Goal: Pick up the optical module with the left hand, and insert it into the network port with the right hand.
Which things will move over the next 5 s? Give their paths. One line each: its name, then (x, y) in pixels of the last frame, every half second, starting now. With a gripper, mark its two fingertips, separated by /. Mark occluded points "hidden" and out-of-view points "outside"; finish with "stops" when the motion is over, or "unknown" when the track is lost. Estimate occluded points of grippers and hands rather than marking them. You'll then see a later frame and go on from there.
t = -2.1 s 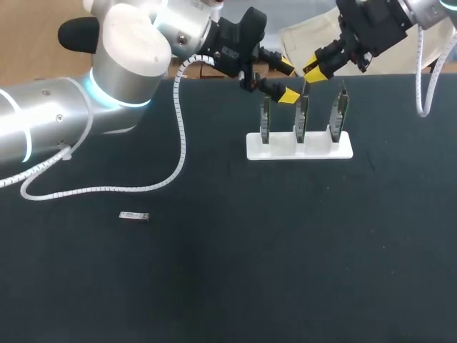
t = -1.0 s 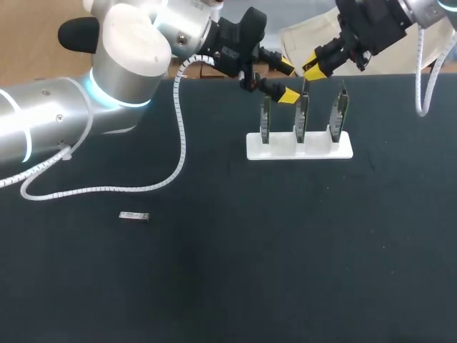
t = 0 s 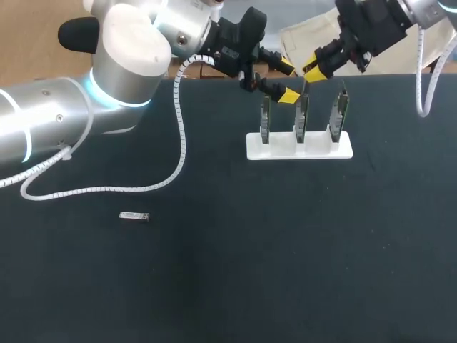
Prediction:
robot's right gripper: (306, 76)/(305, 72) (307, 78)/(306, 73) (306, 78)/(305, 73) (307, 78)/(305, 73) (306, 77)/(305, 72) (306, 76)/(305, 71) (307, 78)/(306, 73) (307, 81)/(306, 76) (307, 84)/(304, 70) (319, 79)/(315, 54) (327, 74)/(322, 52)

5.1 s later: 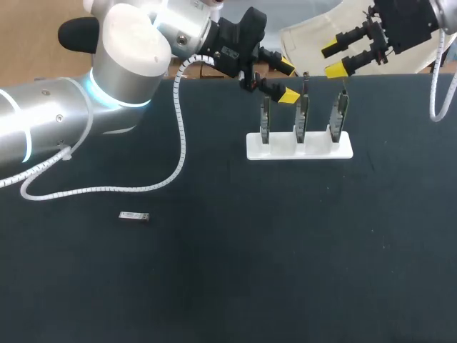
small silver optical module: (306, 85) (306, 85) (306, 85) (306, 85) (306, 86) (306, 90) (305, 92) (305, 93) (305, 93) (305, 95) (305, 98)
robot's right gripper: (326, 73)/(323, 54) (322, 63)/(322, 62) (309, 59)/(308, 59) (303, 64)/(303, 64) (302, 69)/(302, 69) (302, 76)/(302, 76) (299, 79)/(299, 79) (303, 74)/(303, 74) (302, 78)/(302, 77) (301, 81)/(301, 80) (301, 84)/(301, 84)

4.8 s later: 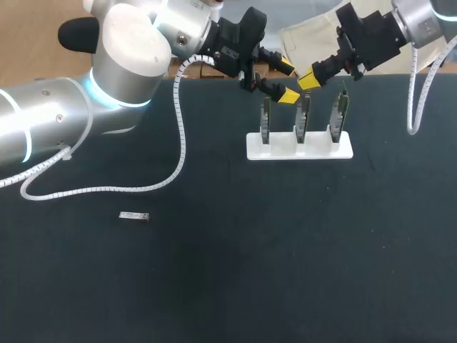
robot's right gripper: (301, 84)/(301, 84) (300, 81)/(300, 81) (304, 81)/(303, 81) (303, 84)/(303, 84) (303, 85)/(303, 85) (300, 80)/(300, 80) (321, 68)/(321, 68) (353, 65)/(353, 65) (365, 71)/(365, 70) (363, 79)/(363, 79) (363, 82)/(361, 77)

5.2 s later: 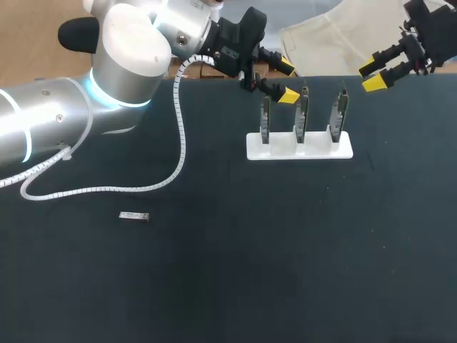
robot's left gripper: (292, 72)/(296, 97) (292, 69)/(295, 95) (271, 39)/(272, 68) (208, 72)/(208, 103) (179, 98)/(179, 131) (199, 114)/(193, 152) (167, 162)/(159, 196) (150, 177)/(144, 213) (159, 192)/(151, 230) (134, 199)/(128, 237) (121, 202)/(115, 239)

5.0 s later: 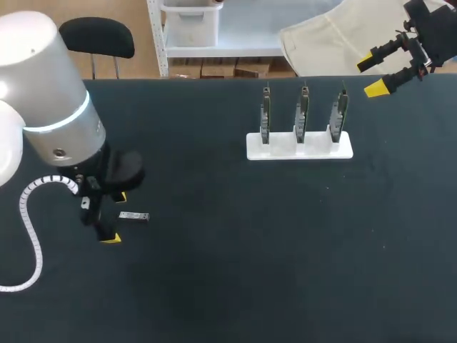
small silver optical module: (134, 217) (134, 217) (134, 217) (134, 217) (134, 217) (134, 217) (137, 219) (145, 212) (154, 178) (152, 174) (184, 124)
robot's left gripper: (121, 202)/(115, 239) (127, 203)/(123, 239) (133, 204)/(128, 239) (130, 205)/(125, 241) (133, 208)/(127, 244) (129, 207)/(125, 243) (128, 219)/(127, 233) (137, 217)/(137, 221) (146, 179)/(145, 184) (140, 183)/(140, 187) (185, 124)/(184, 129)

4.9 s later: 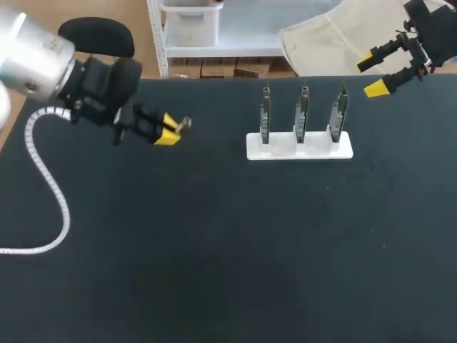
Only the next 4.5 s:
small silver optical module: (181, 126) (193, 116) (221, 86) (270, 46) (300, 43) (310, 45) (316, 46) (322, 46) (345, 47) (354, 48)
robot's left gripper: (176, 134)/(175, 139) (192, 118)/(192, 123) (211, 93)/(210, 99) (270, 46)/(270, 52) (297, 47)/(297, 53) (312, 58)/(311, 63) (304, 55)/(303, 60) (317, 54)/(319, 59) (341, 58)/(342, 63) (353, 56)/(354, 61)

